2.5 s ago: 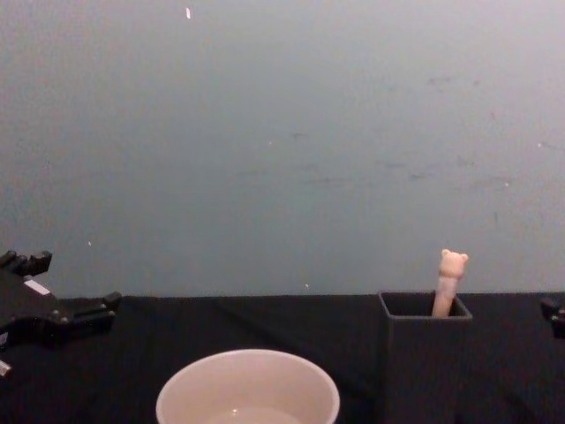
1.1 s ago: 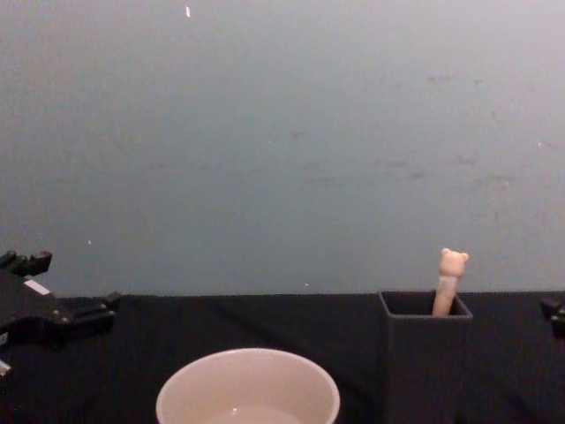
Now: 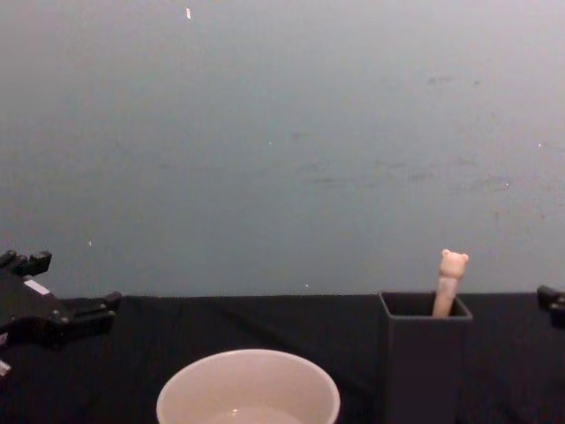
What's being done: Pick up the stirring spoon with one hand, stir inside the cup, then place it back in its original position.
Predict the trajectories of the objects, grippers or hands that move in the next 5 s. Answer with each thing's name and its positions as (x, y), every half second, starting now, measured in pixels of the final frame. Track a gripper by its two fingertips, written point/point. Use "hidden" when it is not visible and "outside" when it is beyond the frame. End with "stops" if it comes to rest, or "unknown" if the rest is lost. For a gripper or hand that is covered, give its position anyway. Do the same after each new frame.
spoon with bear-shaped handle: (434, 340) (434, 340) (434, 340) (434, 340) (434, 340) (434, 340) (434, 339) (432, 322) (425, 265) (416, 187) (346, 206)
robot's right gripper: (548, 295)/outside (532, 276)/outside (465, 283)/(507, 263) (420, 281)/(461, 262) (416, 282)/(457, 263) (420, 278)/(451, 264) (433, 273)/(444, 268) (432, 263)/(441, 259) (433, 187)/(443, 183) (433, 102)/(444, 99) (350, 112)/(361, 107)

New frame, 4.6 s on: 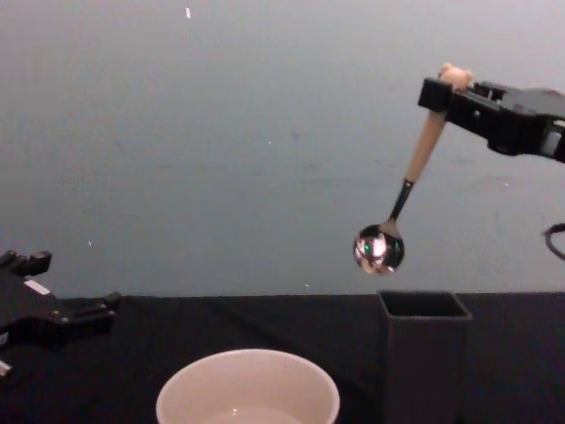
spoon with bear-shaped handle: (414, 171) (329, 214) (292, 262) (267, 311) (260, 341) (274, 345) (259, 361) (256, 368) (272, 360) (287, 352) (278, 351)
robot's right gripper: (427, 90)/(437, 87) (335, 123)/(346, 117) (274, 224)/(284, 214) (246, 270)/(257, 258) (242, 280)/(253, 267) (274, 284)/(285, 270) (262, 302)/(273, 287) (231, 290)/(242, 276) (250, 280)/(261, 267) (277, 281)/(287, 268) (273, 305)/(283, 290)

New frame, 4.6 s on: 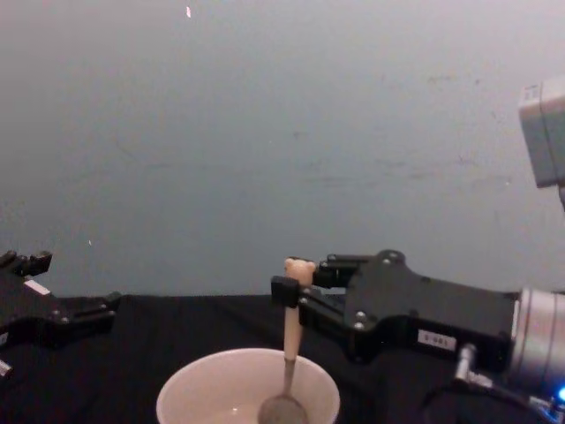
spoon with bear-shaped handle: (290, 351) (275, 351) (259, 351) (243, 352) (276, 347) (289, 365) (253, 380) (235, 355) (262, 341) (296, 355) (271, 356)
robot's right gripper: (280, 287)/(291, 273) (266, 306)/(276, 291) (225, 302)/(236, 288) (230, 288)/(241, 275) (265, 284)/(276, 271) (285, 299)/(295, 285) (237, 312)/(248, 296) (220, 287)/(232, 273) (251, 278)/(262, 266) (285, 290)/(296, 277) (252, 309)/(263, 294)

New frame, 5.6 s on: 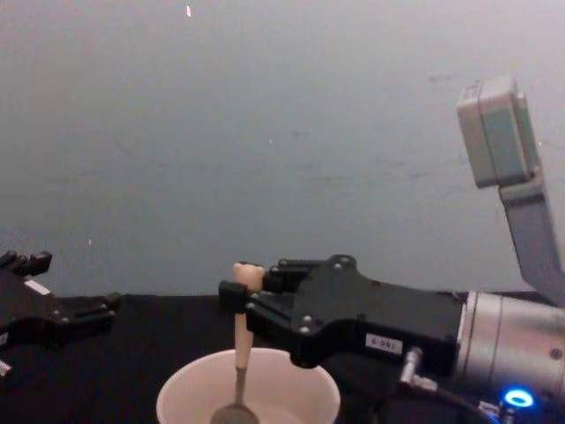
spoon with bear-shaped handle: (242, 358) (259, 314) (275, 270) (340, 173) (408, 192) (443, 227) (429, 288) (425, 316) (422, 335) (426, 339) (430, 339)
robot's right gripper: (230, 291)/(241, 277) (255, 278)/(266, 265) (268, 202)/(280, 190) (341, 98)/(353, 88) (432, 101)/(443, 90) (446, 152)/(456, 141) (424, 224)/(434, 214) (413, 262)/(423, 253) (411, 272)/(421, 262) (403, 276)/(424, 256) (393, 287)/(434, 247)

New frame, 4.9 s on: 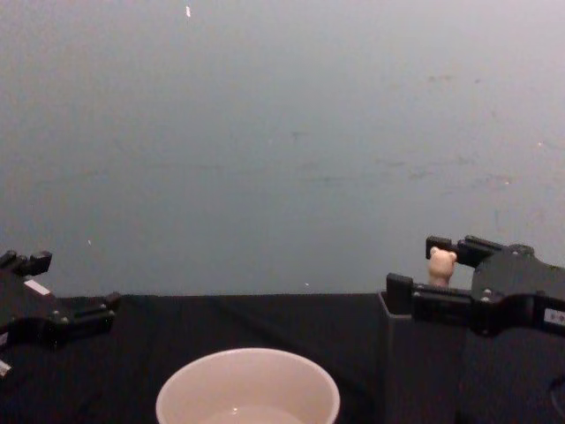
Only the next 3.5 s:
robot's right gripper: (394, 285)/(432, 249) (393, 255)/(438, 216) (484, 144)/(546, 126) (489, 279)/(552, 262) (483, 291)/(545, 272) stops

